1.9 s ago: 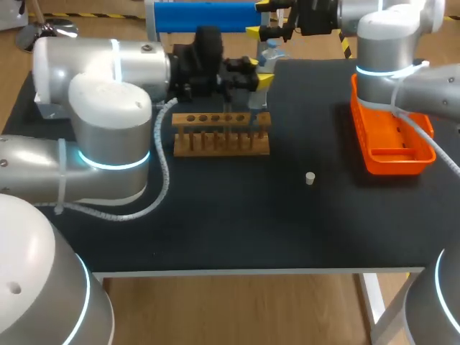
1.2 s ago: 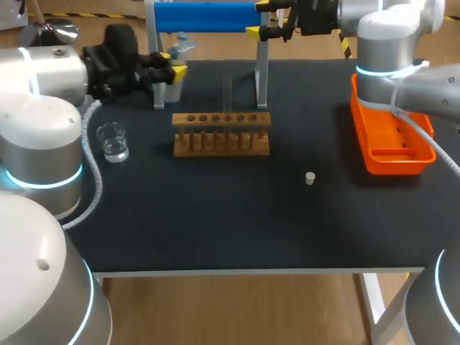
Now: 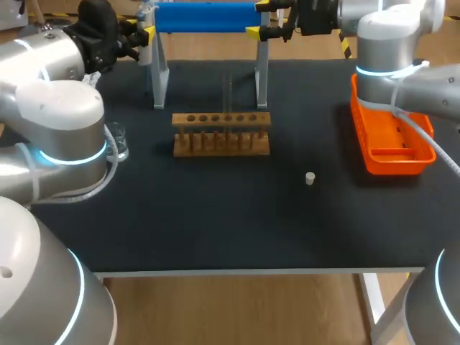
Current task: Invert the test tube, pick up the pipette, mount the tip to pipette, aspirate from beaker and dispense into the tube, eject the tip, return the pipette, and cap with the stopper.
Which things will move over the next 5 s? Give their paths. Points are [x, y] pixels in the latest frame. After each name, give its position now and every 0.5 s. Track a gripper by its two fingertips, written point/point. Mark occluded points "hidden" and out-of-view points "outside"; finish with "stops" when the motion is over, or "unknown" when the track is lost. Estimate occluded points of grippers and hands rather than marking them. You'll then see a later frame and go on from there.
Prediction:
white and blue pipette: [147, 41] [154, 34] [165, 28] [168, 26] [170, 24] [170, 22] hidden hidden hidden hidden hidden
robot's left gripper: [144, 24]/[152, 29] [152, 16]/[160, 20] [163, 9]/[172, 11] [168, 7]/[177, 10] [166, 11]/[175, 13] [165, 10]/[174, 12] [164, 12]/[173, 13] [165, 14]/[174, 14] [165, 18]/[173, 18] [163, 13]/[172, 14] [163, 12]/[172, 13]

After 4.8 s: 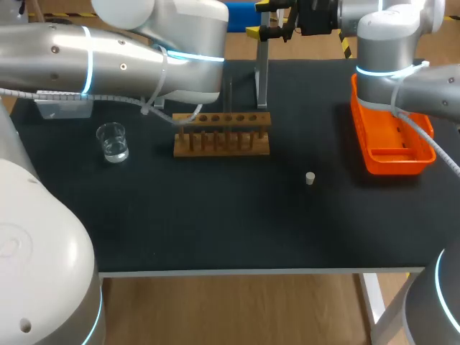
robot's left gripper: [162, 13]/[172, 14] [164, 13]/[173, 14] [165, 16]/[174, 16] [164, 18]/[175, 19] [155, 12]/[188, 14] [153, 9]/[188, 15] [161, 12]/[192, 28] [168, 18]/[191, 42] [187, 28]/[197, 58] [206, 45]/[207, 71] [215, 59]/[214, 82]

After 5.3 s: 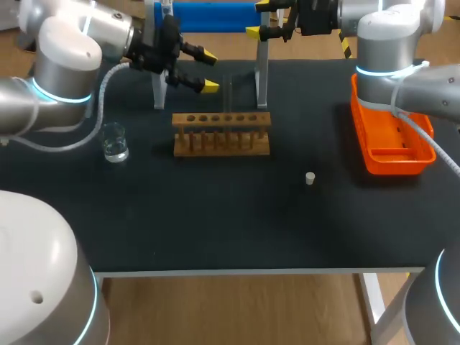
robot's left gripper: [217, 62]/[218, 85] [223, 73]/[228, 96] [229, 76]/[235, 100] [230, 84]/[237, 107] [233, 82]/[240, 105] stops
robot's right gripper: [245, 30]/[253, 9] [245, 30]/[253, 9] [245, 30]/[253, 9] [245, 30]/[253, 9] [245, 30]/[253, 9] [245, 30]/[253, 9] [245, 30]/[253, 9] [245, 30]/[253, 9] [271, 46]/[278, 23] [319, 95]/[329, 71] [333, 120]/[345, 93]

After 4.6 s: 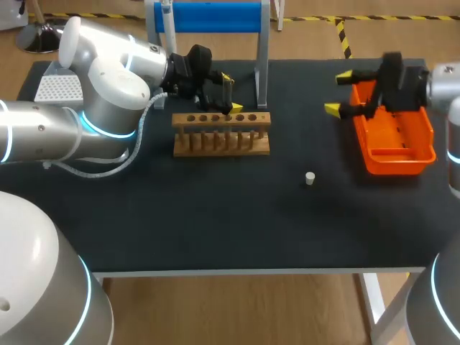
robot's right gripper: [324, 107]/[333, 82] [333, 120]/[345, 94] [328, 138]/[340, 112] [321, 165]/[334, 140] [314, 182]/[328, 156] [308, 187]/[322, 163] [305, 184]/[314, 168] [303, 183]/[312, 169] [302, 184]/[311, 171] [301, 182]/[309, 172] [302, 181]/[308, 173]

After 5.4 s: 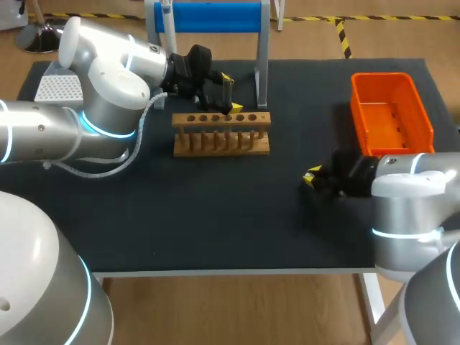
small white stopper: [309, 177] [303, 148] [301, 123] [301, 115] [289, 103] [269, 89] [252, 79] [242, 74] [231, 69] [230, 71] [228, 72]
robot's right gripper: [304, 179]/[307, 175] [297, 153]/[300, 148] [294, 118]/[296, 113] [296, 118]/[298, 113] [284, 106]/[286, 101] [261, 92]/[262, 87] [246, 81]/[246, 76] [234, 74]/[235, 68] [227, 71]/[227, 66] [224, 71]/[224, 66] [223, 74]/[223, 69]

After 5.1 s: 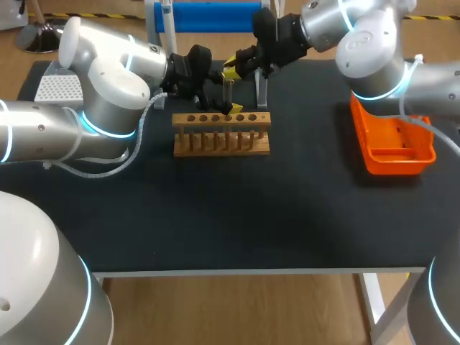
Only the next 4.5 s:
robot's right gripper: [223, 75]/[223, 70] [223, 76]/[223, 71] [221, 73]/[221, 68] [221, 76]/[222, 71] [222, 80]/[222, 75] [223, 82]/[223, 77] [224, 86]/[224, 79] [226, 84]/[229, 60] [232, 71]/[231, 59] [226, 66]/[226, 66]

